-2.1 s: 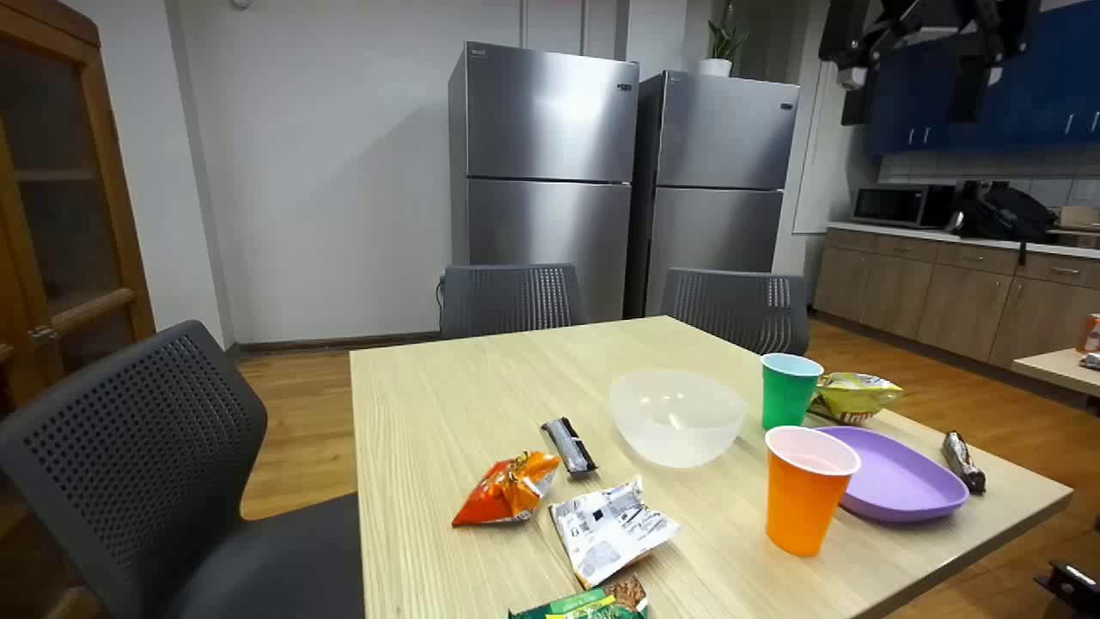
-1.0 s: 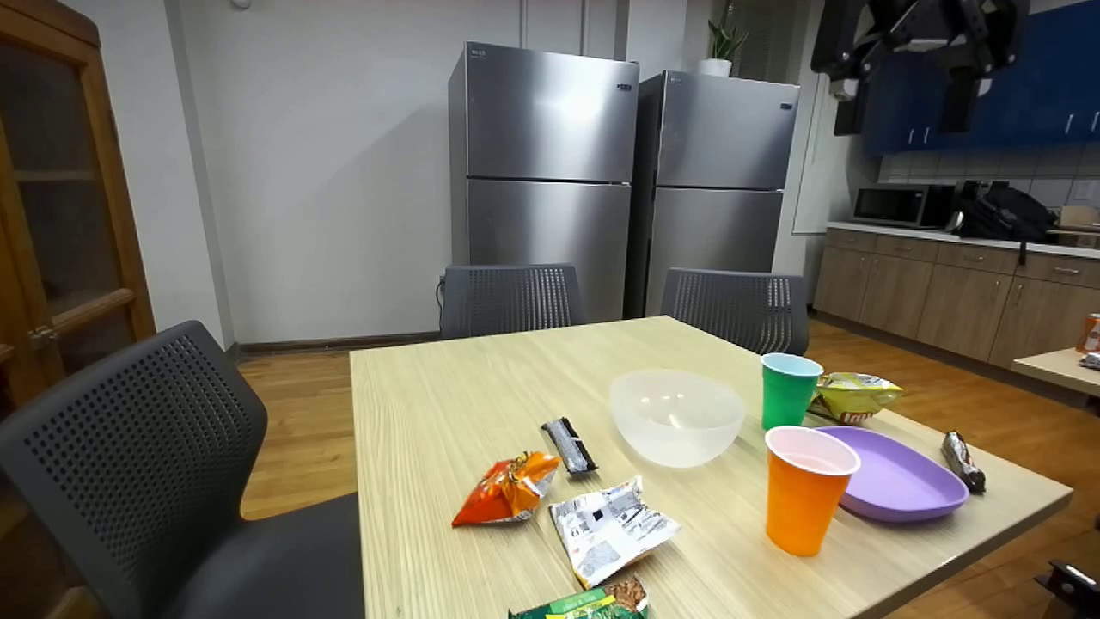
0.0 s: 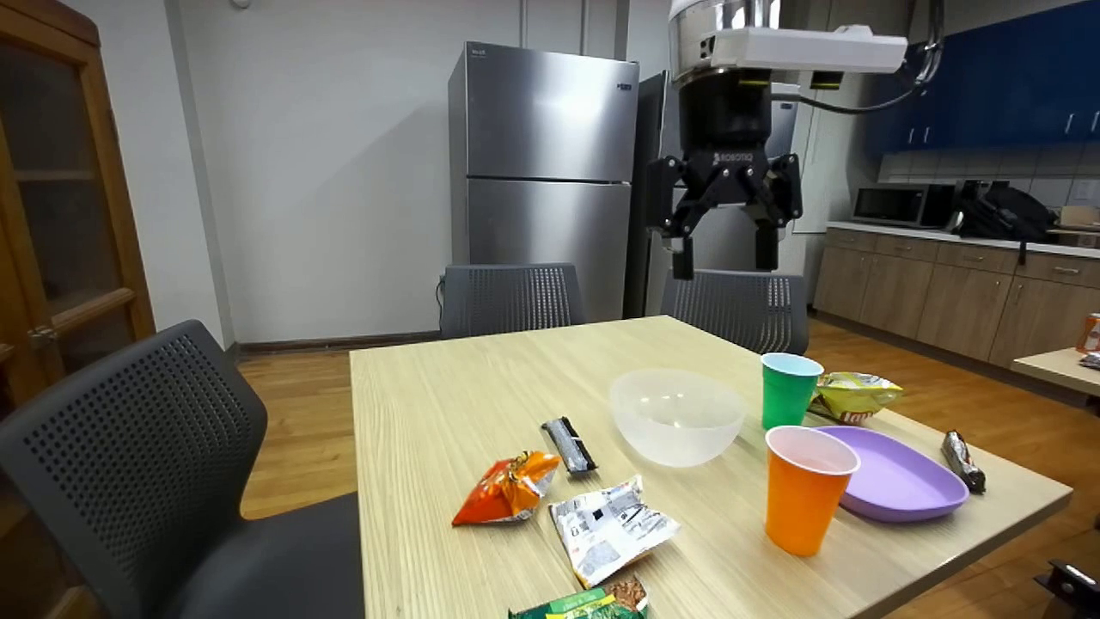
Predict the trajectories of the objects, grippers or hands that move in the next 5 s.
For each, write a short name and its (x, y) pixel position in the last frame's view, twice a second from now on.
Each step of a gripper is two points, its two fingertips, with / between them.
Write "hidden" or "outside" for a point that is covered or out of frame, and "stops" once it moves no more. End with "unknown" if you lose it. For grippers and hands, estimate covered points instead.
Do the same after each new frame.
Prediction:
gripper: (761, 269)/(687, 280) (711, 306)/(641, 318) (686, 339)/(637, 365) (677, 347)/(640, 378) (656, 338)/(628, 373) (611, 354)/(604, 396) (603, 410)/(619, 456) (613, 455)/(640, 502) (618, 466)/(648, 513) (615, 474)/(643, 520) (617, 489)/(632, 515)

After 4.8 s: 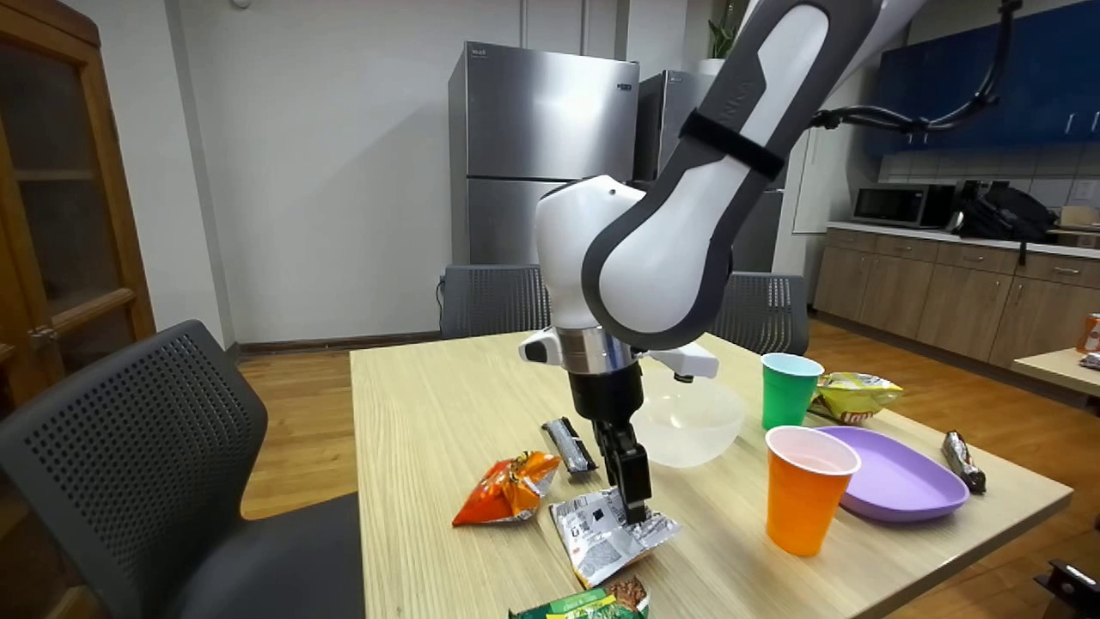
white snack bag: (610, 530) (612, 534) (605, 518) (596, 434) (629, 388) (671, 350) (698, 363) (704, 384) (698, 409) (691, 433) (691, 435)
gripper: (615, 482)/(636, 519) (622, 498)/(628, 507) (618, 487)/(618, 487) (603, 413)/(603, 414) (634, 347)/(634, 347) (682, 330)/(682, 331) (718, 343)/(718, 343) (725, 366)/(725, 366) (726, 368)/(725, 371) (726, 354)/(720, 373) (717, 316)/(707, 343)

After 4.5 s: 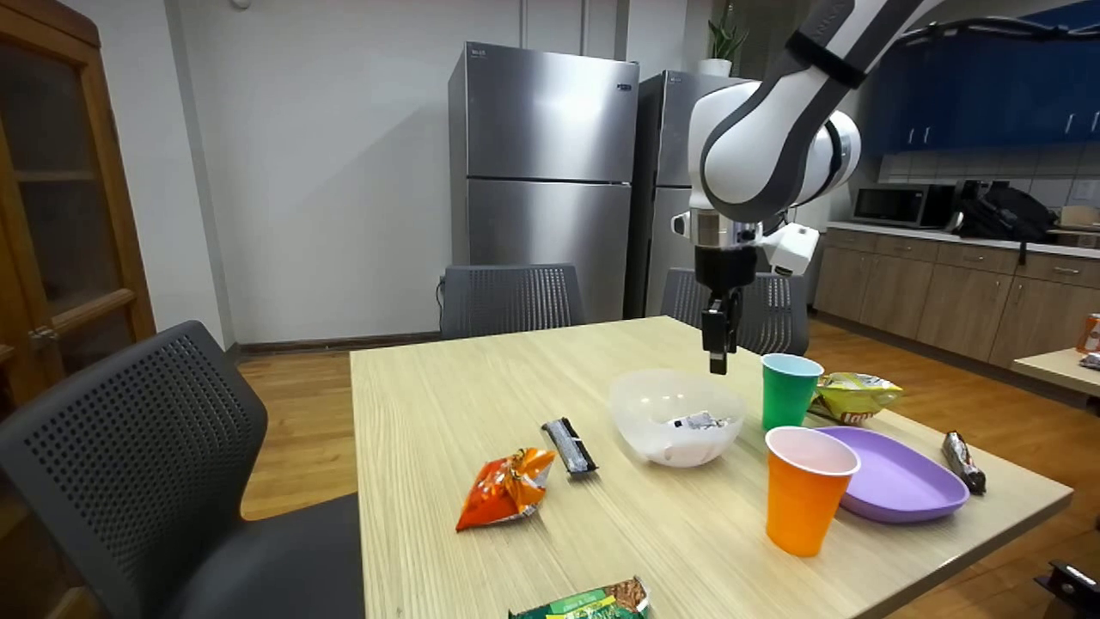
gripper: (726, 352)/(720, 372) (716, 313)/(706, 340) (676, 292)/(669, 322) (626, 296)/(624, 330) (600, 322)/(598, 361) (597, 331)/(594, 373) (592, 351)/(590, 395) (568, 396)/(566, 444) (552, 430)/(549, 481) (541, 457)/(537, 509) (536, 472)/(531, 525)

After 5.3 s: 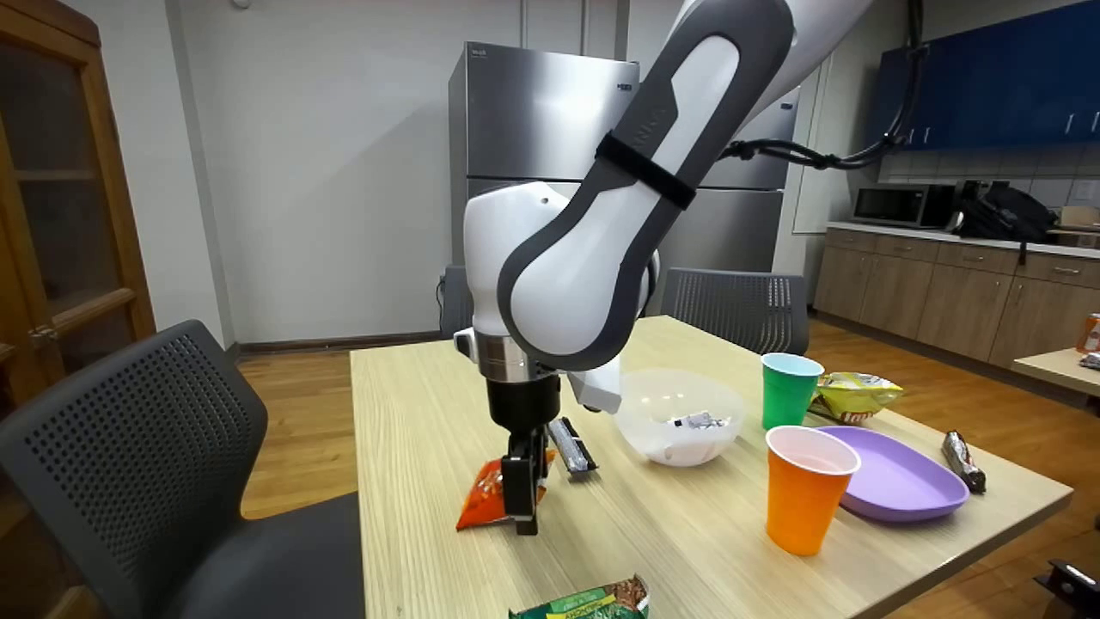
orange snack bag: (507, 490) (505, 492) (502, 495) (485, 477) (479, 422) (500, 372) (541, 351) (593, 346) (637, 353) (665, 368) (667, 383)
gripper: (535, 478)/(530, 530) (535, 499)/(532, 523) (535, 515)/(535, 515) (531, 492)/(531, 493) (522, 404)/(522, 404) (542, 359)/(542, 359) (583, 342)/(583, 343) (634, 338)/(634, 339) (684, 344)/(684, 344) (707, 364)/(706, 365) (703, 383)/(703, 383)

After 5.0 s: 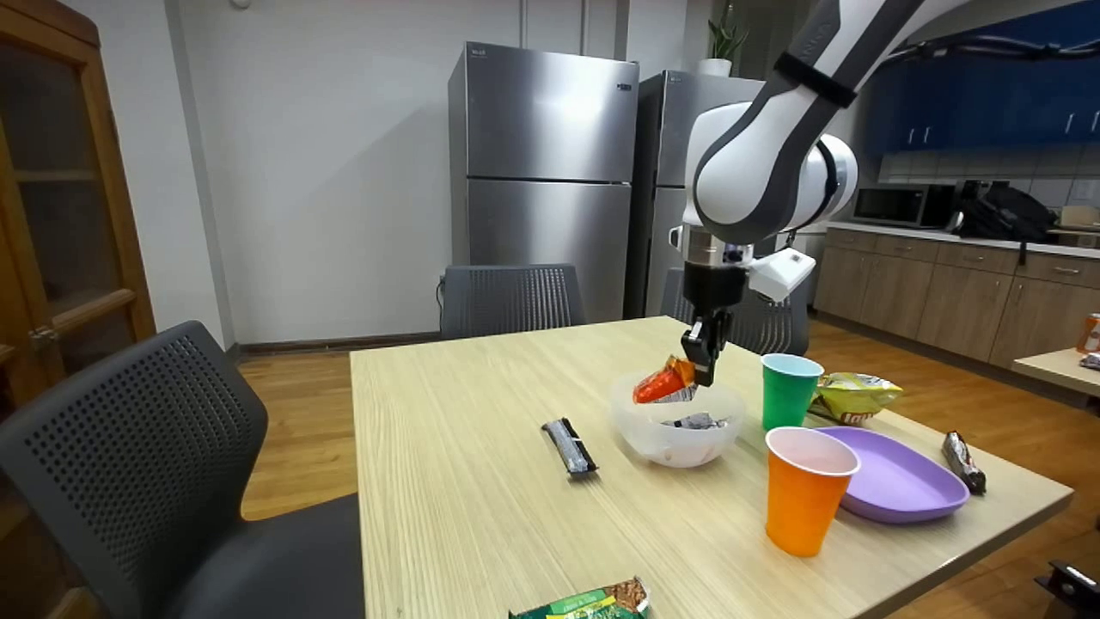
gripper: (703, 383)/(703, 383) (702, 366)/(691, 381) (690, 327)/(675, 355) (691, 329)/(675, 358) (687, 332)/(671, 360) (640, 332)/(621, 362) (602, 344)/(579, 371) (573, 372)/(543, 394) (574, 403)/(540, 424) (580, 420)/(543, 440) (586, 432)/(546, 451)

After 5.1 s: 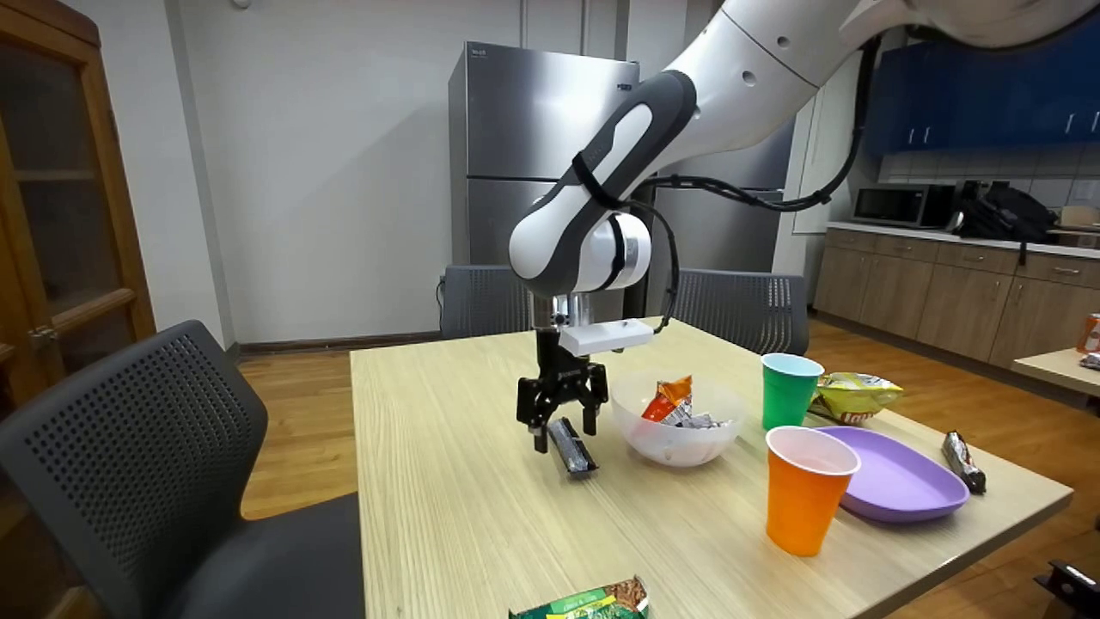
silver and black snack bar: (569, 447) (569, 447) (567, 448) (565, 449) (563, 450) (561, 451) (553, 430) (549, 393) (568, 373) (599, 360) (641, 356)
gripper: (587, 434)/(545, 452) (587, 441)/(542, 456) (593, 443)/(546, 458) (593, 443)/(547, 459) (584, 453)/(555, 463) (578, 457)/(561, 463) (571, 439)/(554, 445) (564, 398)/(548, 404) (582, 375)/(566, 381) (620, 367)/(604, 374) (675, 365)/(659, 371)

